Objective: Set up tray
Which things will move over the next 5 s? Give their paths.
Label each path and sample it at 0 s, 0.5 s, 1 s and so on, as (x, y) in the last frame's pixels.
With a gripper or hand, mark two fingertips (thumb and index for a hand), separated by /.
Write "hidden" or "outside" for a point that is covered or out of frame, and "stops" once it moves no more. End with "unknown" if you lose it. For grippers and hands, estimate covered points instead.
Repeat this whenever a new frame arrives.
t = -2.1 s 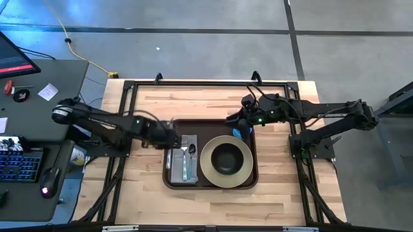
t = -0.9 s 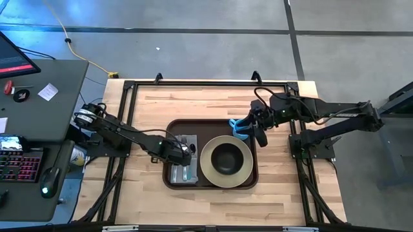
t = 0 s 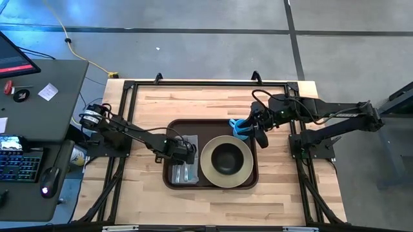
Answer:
robot's left gripper: (179, 162)/(181, 162) (179, 161)/(181, 161) (177, 162)/(179, 162) (178, 163)/(181, 163) (178, 162)/(179, 162) (177, 163)/(180, 163) (178, 164)/(180, 164) (176, 165)/(179, 165) (173, 163)/(181, 163) (176, 159)/(181, 159) (177, 138)/(182, 139)

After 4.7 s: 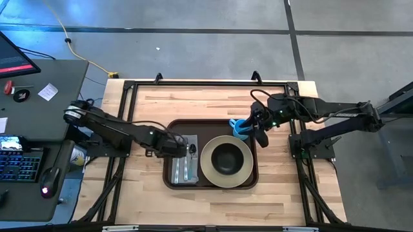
robot's left gripper: (170, 155)/(176, 155) (185, 127)/(188, 129) (192, 112)/(192, 112) (176, 112)/(176, 112) (164, 114)/(164, 114) (163, 120)/(163, 120) (166, 124)/(166, 124) (167, 131)/(167, 131) (167, 132)/(167, 134) stops
robot's right gripper: (239, 133)/(239, 128) (241, 118)/(242, 115) (246, 105)/(246, 105) (255, 94)/(255, 94) (252, 110)/(252, 110) (260, 112)/(260, 112) (261, 114)/(261, 114) (262, 109)/(262, 109) (259, 115)/(259, 115) (256, 123)/(256, 123) (254, 128)/(254, 128)

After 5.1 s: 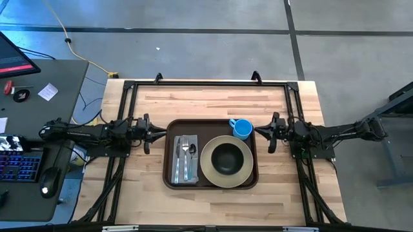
human hand: outside outside outside outside outside outside outside outside (26, 206)/(42, 187) (40, 181)/(56, 175) (44, 172)/(59, 173)

